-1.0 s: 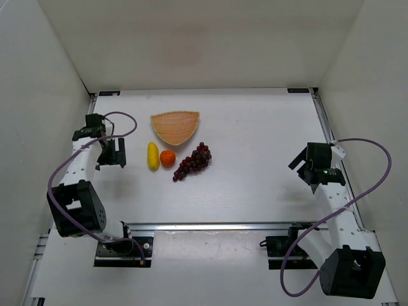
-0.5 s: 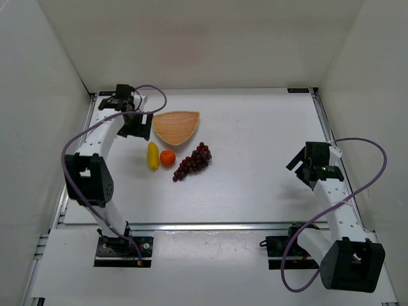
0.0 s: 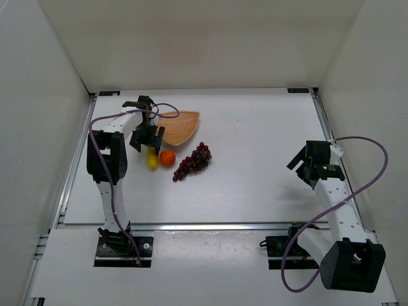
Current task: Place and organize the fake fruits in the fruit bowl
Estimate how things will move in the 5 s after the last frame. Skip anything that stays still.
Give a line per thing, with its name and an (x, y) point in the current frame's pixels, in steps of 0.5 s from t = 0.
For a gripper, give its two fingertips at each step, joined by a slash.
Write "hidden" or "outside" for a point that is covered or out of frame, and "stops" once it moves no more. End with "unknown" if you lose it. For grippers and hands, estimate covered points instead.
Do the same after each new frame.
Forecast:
yellow banana: (152, 157) (150, 153) (159, 124) (173, 125) hidden hidden hidden (173, 123) (174, 123) (180, 125) (180, 125)
orange fruit: (168, 157) (168, 157) (168, 157) (168, 157) (168, 157) (163, 157) (158, 153) (159, 130) (162, 122) (168, 122) (168, 121)
robot's left gripper: (142, 152)/(158, 154) (143, 159)/(153, 160) (157, 115)/(166, 121) (162, 113)/(177, 124) (158, 145)/(175, 156) (161, 158)/(172, 164) (148, 145)/(160, 153) (152, 113)/(165, 119) (150, 119)/(165, 125) (146, 122)/(164, 129) (118, 122)/(139, 125)
robot's right gripper: (295, 168)/(314, 183) (297, 165)/(315, 181) (295, 167)/(314, 182) (294, 164)/(313, 178) (268, 154)/(288, 164) (263, 154)/(283, 164) (245, 158)/(263, 169) (206, 150)/(225, 157) (193, 159)/(212, 163) (186, 156)/(203, 163) (196, 160)/(200, 162)

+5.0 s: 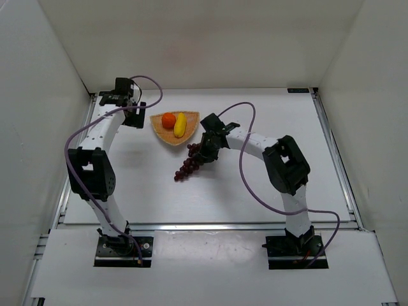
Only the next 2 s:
dark red grape bunch: (193, 159) (188, 116) (180, 118) (179, 130) (180, 130)
robot's left gripper: (117, 124)/(137, 127) (107, 134)/(128, 135) (104, 145)/(125, 145) (104, 148)/(125, 148) (94, 153)/(115, 151)
robot's right gripper: (196, 160)/(201, 162) (193, 120)/(198, 123) (184, 122)/(188, 126) (179, 121)/(192, 134) (241, 108)/(260, 118)

